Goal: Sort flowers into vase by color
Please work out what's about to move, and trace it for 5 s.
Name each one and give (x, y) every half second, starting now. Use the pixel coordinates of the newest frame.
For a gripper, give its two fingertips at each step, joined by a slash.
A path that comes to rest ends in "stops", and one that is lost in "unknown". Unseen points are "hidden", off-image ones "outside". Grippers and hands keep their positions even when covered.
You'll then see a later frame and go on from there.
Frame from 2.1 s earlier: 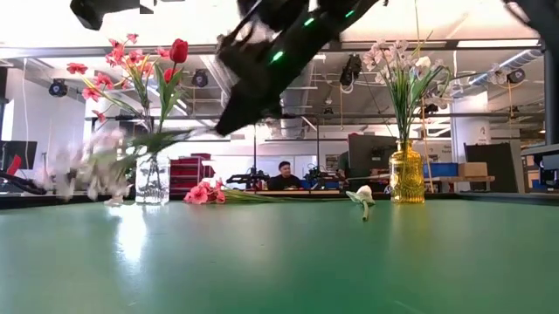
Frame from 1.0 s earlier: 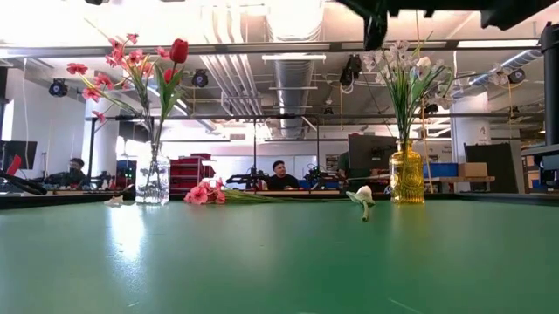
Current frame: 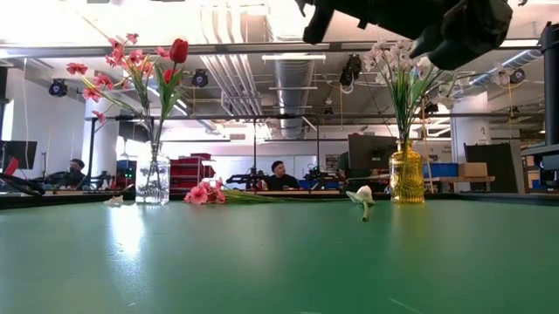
bunch of small white flowers: hidden hidden hidden hidden hidden (221, 48) (224, 47) (230, 45) (237, 44) (270, 34) (317, 24)
robot's left gripper: outside outside outside outside outside (236, 33)/(236, 33) (241, 33)/(241, 33) (244, 27)/(244, 27) (232, 18)/(233, 4) (214, 19)/(210, 2) outside
robot's right gripper: outside outside outside outside outside/(247, 9) outside/(233, 14) outside/(211, 0) outside outside (253, 2)/(254, 3) outside

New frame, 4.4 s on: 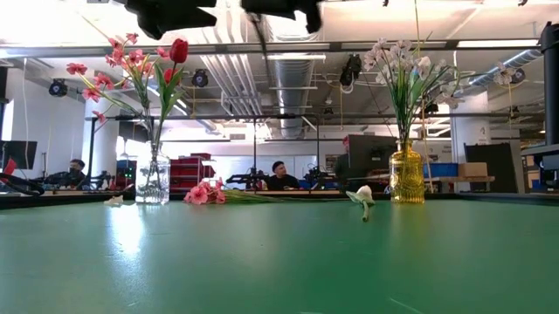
bunch of small white flowers: (260, 37) (307, 26) (354, 15) (394, 14) (430, 19) (447, 25) (438, 32) (429, 38) (421, 44) (415, 50) (412, 56)
robot's left gripper: (216, 21)/(215, 4) (218, 4)/outside outside outside outside outside outside outside outside stops
robot's right gripper: (240, 3)/(240, 4) outside outside outside outside (443, 17)/(444, 17) (415, 4)/(416, 4) (402, 25)/(403, 25) (403, 48)/(404, 48) (403, 40)/(404, 40) (407, 44)/(408, 44)

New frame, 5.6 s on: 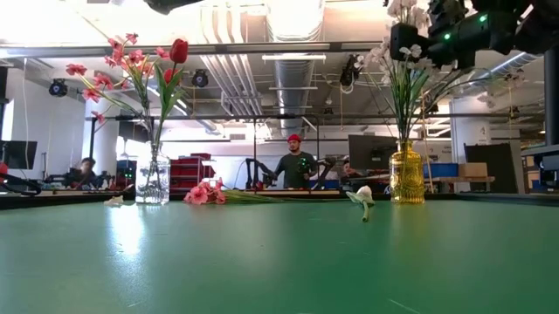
bunch of small white flowers: (409, 63) (405, 73) (405, 76) (406, 76) (405, 79) (404, 82) (401, 85) (397, 90) (393, 97) stops
robot's left gripper: outside outside outside outside outside outside outside outside outside (218, 1)/outside (230, 20)/(227, 9)
robot's right gripper: (399, 61)/(400, 61) (395, 70)/(396, 70) (394, 71)/(396, 71) (391, 71)/(402, 73) (390, 61)/(398, 64) (393, 75)/(394, 75) (388, 66)/(397, 69) (384, 60)/(400, 66) (379, 43)/(398, 53) (379, 26)/(398, 37) outside

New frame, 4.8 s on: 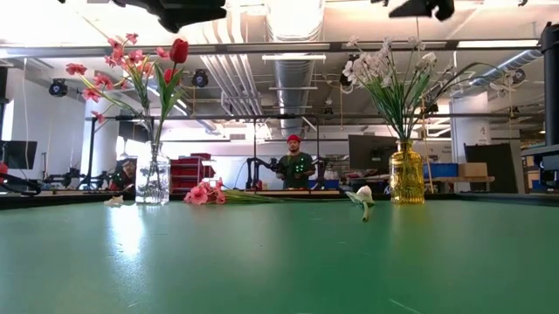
white tulip: (363, 200) (363, 200) (363, 200) (363, 200) (363, 200) (364, 200) (365, 203) (365, 204) (359, 203) (337, 184) (297, 196)
robot's left gripper: (225, 14)/(224, 4) (229, 26)/(227, 13) (224, 28)/(223, 10) (271, 71)/(277, 54) (317, 115)/(332, 106) (338, 169)/(367, 168) (351, 205)/(380, 211) (353, 214)/(364, 217) (355, 212)/(355, 212) (311, 171)/(311, 171) (253, 137)/(253, 137)
robot's right gripper: (371, 3)/(388, 15) outside outside outside outside/(545, 16) outside outside/(557, 16) outside/(551, 19) outside/(544, 19) outside/(543, 26) outside/(530, 28)

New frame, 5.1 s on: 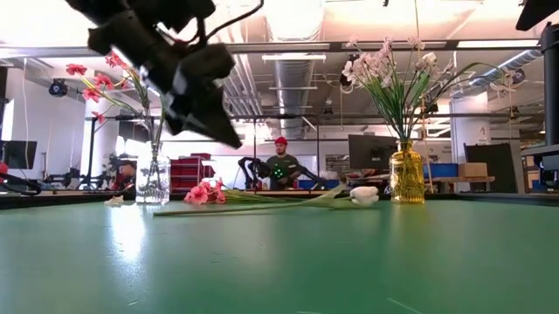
white tulip: (288, 201) (286, 201) (286, 201) (290, 183) (294, 98) (234, 50) (240, 42) (262, 43) (284, 45) (305, 30) hidden
robot's left gripper: (240, 145)/(240, 145) (277, 163)/(281, 163) (296, 204)/(307, 210) (296, 208)/(296, 208) (286, 82)/(286, 82) outside outside outside outside (327, 23)/(332, 2) (294, 36)/(295, 18)
robot's right gripper: outside/(529, 27) outside/(516, 26) outside/(509, 25) outside/(500, 22) outside/(464, 20) outside/(389, 3) outside outside outside outside outside

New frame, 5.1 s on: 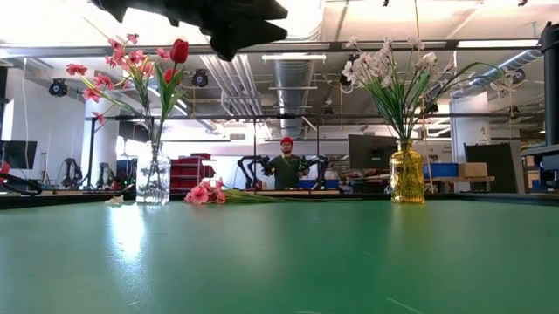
white tulip: hidden hidden (413, 21) (409, 26) (403, 35) (400, 48) (399, 52) (400, 55) (402, 57) (404, 61) (405, 63)
robot's left gripper: (287, 33)/(287, 15) (262, 18)/outside (257, 27)/(258, 12) (257, 28)/(257, 13) (256, 30)/(256, 15) (254, 36)/(254, 23) (253, 37)/(253, 24) (253, 38)/(253, 25) (251, 42)/(252, 31) stops
robot's right gripper: outside outside outside (410, 0)/(410, 0) (399, 14)/(400, 15) (392, 39)/(393, 39) (393, 43)/(394, 43) (394, 52)/(394, 52) (394, 52)/(394, 52) (398, 53)/(399, 53) (393, 64)/(394, 64)

